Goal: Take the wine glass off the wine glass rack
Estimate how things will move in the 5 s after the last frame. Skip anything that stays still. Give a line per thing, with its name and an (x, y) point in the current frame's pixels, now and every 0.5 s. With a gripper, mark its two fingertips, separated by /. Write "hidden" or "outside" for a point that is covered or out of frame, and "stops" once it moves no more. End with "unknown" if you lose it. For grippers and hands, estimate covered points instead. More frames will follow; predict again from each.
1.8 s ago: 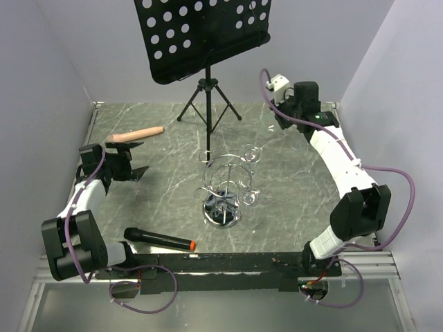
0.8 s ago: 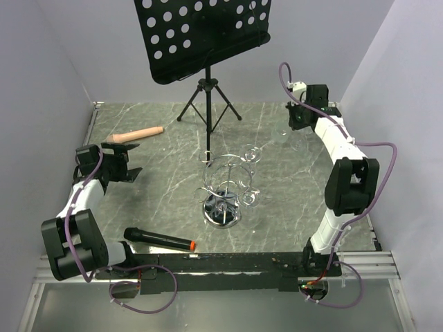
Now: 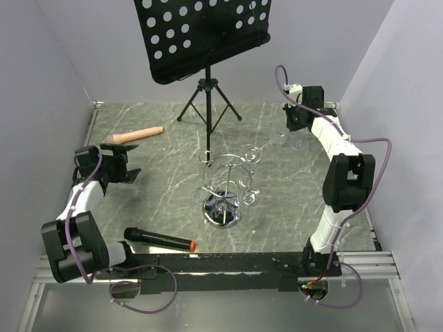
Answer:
robot's left gripper: (140, 168)/(137, 146) (139, 169)/(136, 146) (138, 169)/(136, 147) (138, 169)/(136, 147) (139, 144)/(151, 130) (153, 152)/(169, 165) (172, 156)/(183, 168) (188, 155)/(192, 155) (196, 156)/(197, 155) (203, 163)/(204, 162) (204, 159)/(204, 159)
robot's right gripper: (288, 126)/(288, 126) (287, 128)/(287, 128) (287, 125)/(287, 125) (285, 116)/(291, 114) (282, 111)/(293, 109) (281, 137)/(300, 132) (269, 156)/(283, 143) (242, 167)/(248, 148) (226, 175)/(227, 158) (224, 171)/(224, 162) (221, 164)/(222, 161)

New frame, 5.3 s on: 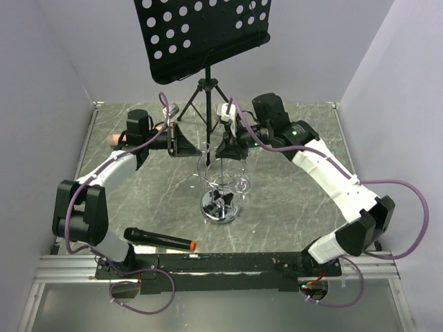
clear wine glass: (239, 195) (232, 188) (226, 181) stops
clear wine glass: (246, 158) (240, 150) (234, 144) (231, 142) stops
chrome wine glass rack: (220, 183) (213, 174) (209, 166) stops
robot's left gripper: (201, 153)/(201, 153) (194, 144)/(194, 144) (188, 142)/(188, 142) (183, 138)/(183, 138) (182, 140)/(182, 140) (176, 147)/(178, 143) (153, 158)/(158, 146) (131, 160)/(143, 151) (116, 161)/(131, 153) (111, 163)/(127, 155) (110, 164)/(125, 155)
robot's right gripper: (215, 155)/(216, 152) (212, 148)/(213, 145) (208, 141)/(209, 138) (205, 137)/(206, 134) (201, 136)/(206, 121) (214, 132)/(223, 112) (253, 181)/(267, 160) (241, 189)/(248, 170) (227, 186)/(231, 172) (222, 186)/(224, 174) (219, 185)/(222, 176)

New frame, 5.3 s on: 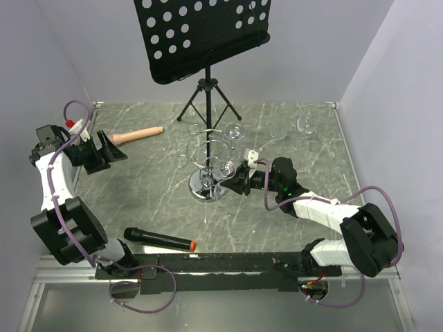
clear wine glass: (223, 182) (223, 181) (223, 180) (228, 182) (246, 177) (251, 175) (249, 181) (247, 187) (250, 195) (255, 208) (259, 216)
robot's left gripper: (110, 165)/(126, 156) (111, 167)/(126, 157) (112, 166)/(126, 156) (111, 165)/(125, 154) (107, 128)/(129, 129) (173, 106)/(188, 134) (229, 126)/(233, 154) (244, 138)/(244, 155) (256, 157)/(254, 169) (263, 167)/(260, 178) (266, 178)/(264, 184)
robot's right gripper: (220, 183)/(221, 179) (221, 180)/(222, 177) (224, 178)/(225, 175) (227, 181)/(228, 178) (243, 173)/(245, 170) (247, 168)/(248, 166) (245, 172)/(246, 170) (243, 177)/(244, 176) (247, 180)/(248, 179) (252, 191)/(253, 191) (256, 200)/(257, 200)

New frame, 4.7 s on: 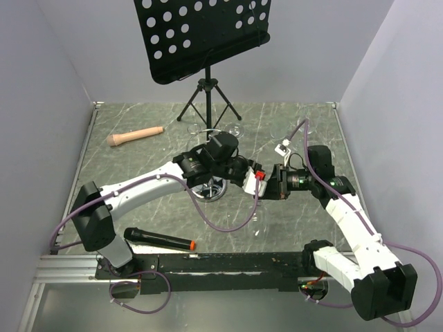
clear wine glass: (257, 213) (261, 217) (263, 219) (263, 223) (270, 224) (278, 218) (282, 203) (286, 179) (288, 153) (289, 149) (289, 149)
robot's left gripper: (265, 173)/(262, 181) (268, 181)/(266, 187) (270, 186)/(270, 190) (272, 186)/(270, 195) (271, 191)/(271, 192) (277, 188)/(277, 189) (275, 181)/(275, 183) (273, 173)/(273, 175) (267, 151)/(268, 152) (269, 148)/(270, 149) (269, 148)/(270, 149)
robot's right gripper: (253, 196)/(254, 195) (258, 202)/(259, 202) (261, 203)/(262, 204) (260, 206)/(261, 206) (260, 204)/(261, 207) (266, 191)/(272, 198) (277, 176)/(287, 176) (292, 166)/(311, 158) (293, 173)/(317, 155) (293, 165)/(315, 149) (288, 161)/(308, 146)

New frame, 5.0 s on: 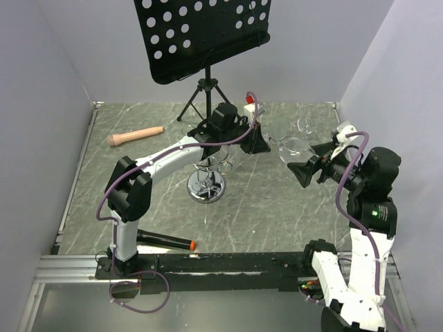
clear wine glass: (289, 149) (288, 147) (289, 146) (293, 145) (303, 147) (306, 150) stops
robot's left gripper: (269, 148)/(270, 149) (269, 149)/(270, 150) (266, 146)/(273, 151) (261, 140)/(275, 150) (261, 138)/(275, 149) (261, 136)/(274, 150) (261, 139)/(274, 153) (260, 139)/(273, 154) (260, 139)/(272, 155) (253, 122)/(264, 144) (202, 110)/(216, 135)
robot's right gripper: (288, 161)/(309, 146) (284, 158)/(304, 145) (286, 159)/(304, 148) (299, 146)/(320, 139) (309, 147)/(329, 142) (308, 148)/(327, 143) (307, 148)/(325, 144) (307, 146)/(325, 142) (311, 142)/(333, 138) (315, 128)/(341, 122) (283, 136)/(302, 125)

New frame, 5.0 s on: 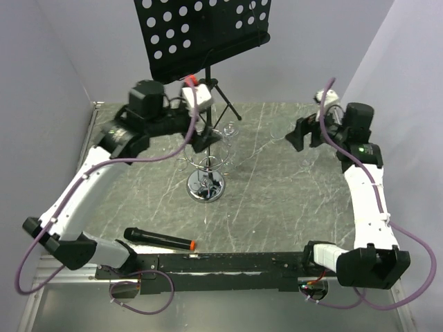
robot's left gripper: (208, 111)/(221, 137) (130, 126)/(151, 138) (135, 144)/(153, 160) (163, 149)/(174, 170) (162, 142)/(175, 162) (156, 135)/(171, 154) (152, 141)/(167, 163) (142, 147)/(158, 168) (132, 150)/(152, 168) stops
robot's right gripper: (286, 136)/(306, 125) (259, 143)/(273, 127) (251, 153)/(260, 137) (245, 155)/(253, 140) (246, 160)/(254, 144) (246, 161)/(254, 145) (244, 163)/(250, 148) (238, 153)/(244, 140) (232, 149)/(237, 137) (230, 150)/(233, 141) (226, 151)/(228, 143)

